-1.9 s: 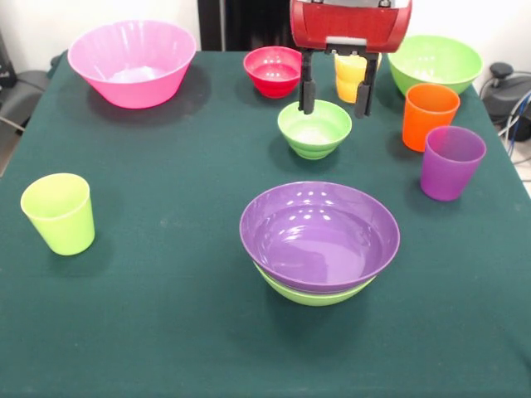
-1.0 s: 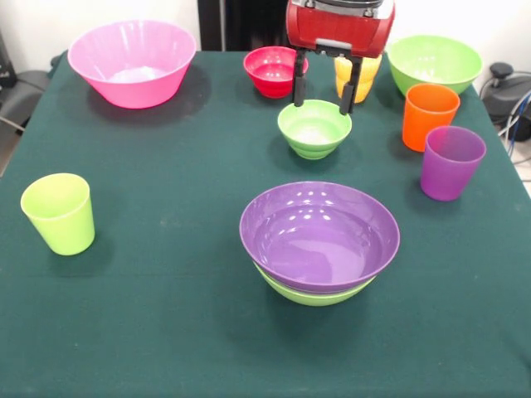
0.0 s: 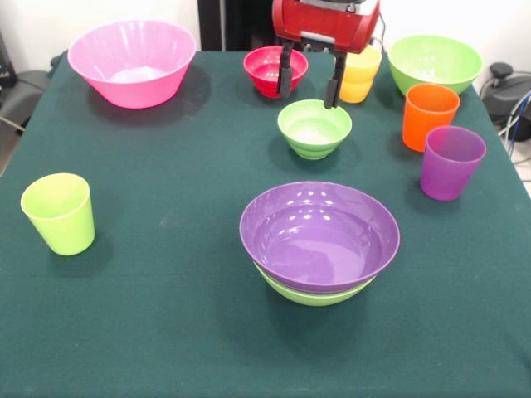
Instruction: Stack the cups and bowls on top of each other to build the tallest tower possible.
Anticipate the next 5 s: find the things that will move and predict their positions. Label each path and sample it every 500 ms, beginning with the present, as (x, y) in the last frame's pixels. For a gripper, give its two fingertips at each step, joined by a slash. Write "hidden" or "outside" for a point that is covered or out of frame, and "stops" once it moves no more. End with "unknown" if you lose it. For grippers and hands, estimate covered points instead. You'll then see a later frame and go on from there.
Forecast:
gripper: (328, 106)/(293, 97) (330, 102)/(296, 94) (339, 103)/(305, 95) (350, 105)/(316, 97) (338, 123)/(305, 114) (327, 140)/(295, 131) (343, 140)/(313, 131) (369, 133)/(340, 124) (369, 126)/(341, 117) (356, 131)/(330, 121) (348, 136)/(324, 126)

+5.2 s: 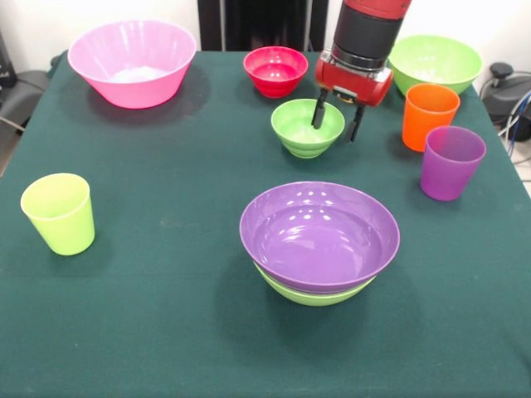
small green bowl: (308, 127) (307, 126) (301, 120) (295, 118) (295, 111) (301, 86) (302, 79) (310, 107) (320, 142) (322, 178) (311, 212)
gripper: (347, 139)/(322, 129) (343, 141)/(320, 131) (326, 136)/(322, 134) (322, 133)/(320, 132) (323, 124)/(323, 124) (331, 96)/(331, 96) (336, 95)/(336, 95) (350, 123)/(350, 123) (364, 161)/(364, 161) (369, 201)/(369, 201) (352, 229)/(352, 229)

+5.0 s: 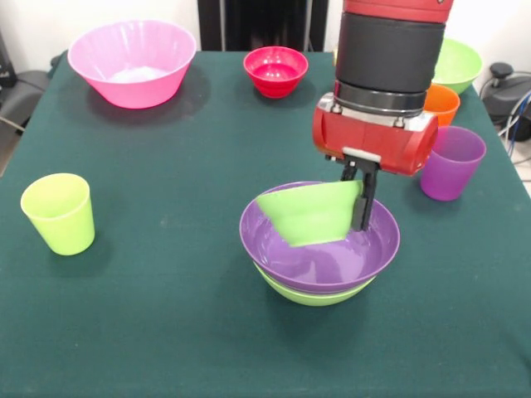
small green bowl: (311, 211) (305, 220) (304, 227) (309, 245) (317, 245) stops
gripper: (354, 227)/(354, 227) (348, 235)/(348, 235) (347, 237)/(347, 237) (366, 245)/(329, 231) (366, 245)/(329, 231) (371, 239)/(333, 226) (384, 208)/(342, 195) (397, 183)/(350, 171) (395, 168)/(349, 157) (388, 165)/(346, 153) (387, 137)/(348, 126)

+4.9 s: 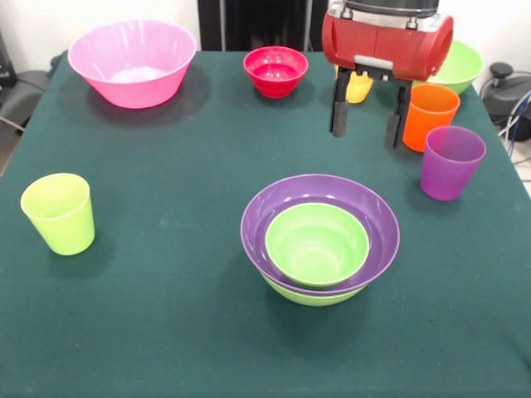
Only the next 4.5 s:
gripper: (388, 148)/(348, 138) (389, 120)/(350, 110) (398, 92)/(361, 83) (406, 79)/(372, 71) (421, 70)/(387, 61) (444, 58)/(411, 49) (442, 54)/(410, 45) (449, 50)/(417, 41) (470, 43)/(438, 34) (480, 55)/(450, 46)

